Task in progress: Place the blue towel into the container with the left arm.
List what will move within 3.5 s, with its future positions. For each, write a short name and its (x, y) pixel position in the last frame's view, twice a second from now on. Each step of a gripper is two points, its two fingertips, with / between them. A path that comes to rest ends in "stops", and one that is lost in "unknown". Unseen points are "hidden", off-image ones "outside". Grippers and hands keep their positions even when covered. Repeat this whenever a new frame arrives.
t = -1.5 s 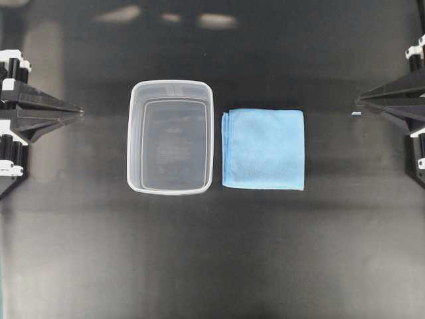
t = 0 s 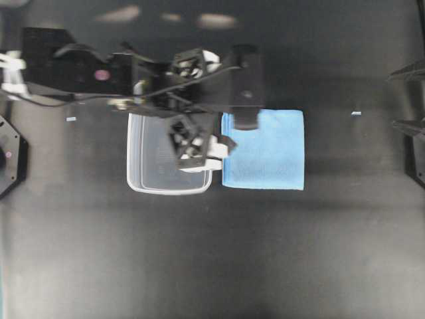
blue towel: (263, 149) (263, 149) (263, 149) (265, 147) (275, 135) (222, 110) (177, 111) (169, 111)
robot's left gripper: (237, 101)/(238, 146) (272, 115)/(273, 160) (266, 126)/(267, 167) (263, 139)/(264, 159) (281, 128)/(282, 135) (222, 88)/(223, 97) (172, 101)/(172, 109) (173, 102)/(174, 110)
robot's right gripper: (404, 128)/(396, 69) outside/(421, 63) outside/(424, 64) stops

